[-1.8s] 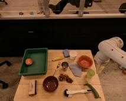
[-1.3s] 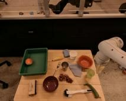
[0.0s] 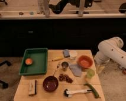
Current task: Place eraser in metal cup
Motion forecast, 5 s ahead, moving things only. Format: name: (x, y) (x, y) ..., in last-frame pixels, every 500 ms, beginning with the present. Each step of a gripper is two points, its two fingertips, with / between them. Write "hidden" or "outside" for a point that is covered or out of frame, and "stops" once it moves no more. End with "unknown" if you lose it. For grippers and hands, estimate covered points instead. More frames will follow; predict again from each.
robot's right gripper: (98, 73)/(94, 59) (98, 74)/(93, 60) (95, 77)/(85, 63) (90, 81)/(78, 68) (83, 83)/(69, 71) (80, 83)/(66, 72) (80, 83)/(66, 71) (71, 83)/(57, 74) (60, 84)/(45, 79) (54, 86)/(38, 83) (46, 87)/(30, 86)

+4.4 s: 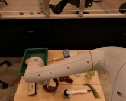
robot's right gripper: (55, 86)/(39, 83) (47, 86)/(31, 85) (44, 87)/(28, 86) (44, 87)/(28, 86) (40, 86)/(24, 87) (37, 86)/(20, 89) (36, 86)/(20, 91) (36, 87)/(21, 92) (38, 86)/(23, 89) (38, 86)/(24, 89) (37, 87)/(26, 89)

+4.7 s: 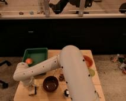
whiteboard eraser: (33, 88) (32, 87) (31, 87) (30, 87) (30, 84) (32, 79) (36, 74) (41, 69) (47, 67) (50, 65) (52, 64)
robot's right gripper: (38, 87)/(24, 89) (35, 88)/(27, 89) (31, 88)/(30, 89) (30, 88)/(29, 88) (29, 85)/(28, 85) (32, 81)/(31, 81) (36, 74)/(35, 74) (42, 69)/(41, 69) (48, 67)/(47, 66) (51, 64)/(50, 64) (53, 64)/(52, 63)

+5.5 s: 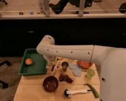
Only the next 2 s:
whiteboard eraser: (52, 64) (55, 62) (58, 61) (59, 62) (61, 63)
robot's right gripper: (52, 64)/(52, 63) (55, 62)/(54, 62) (59, 61)/(58, 61) (60, 62)/(59, 62) (62, 63)/(61, 63)

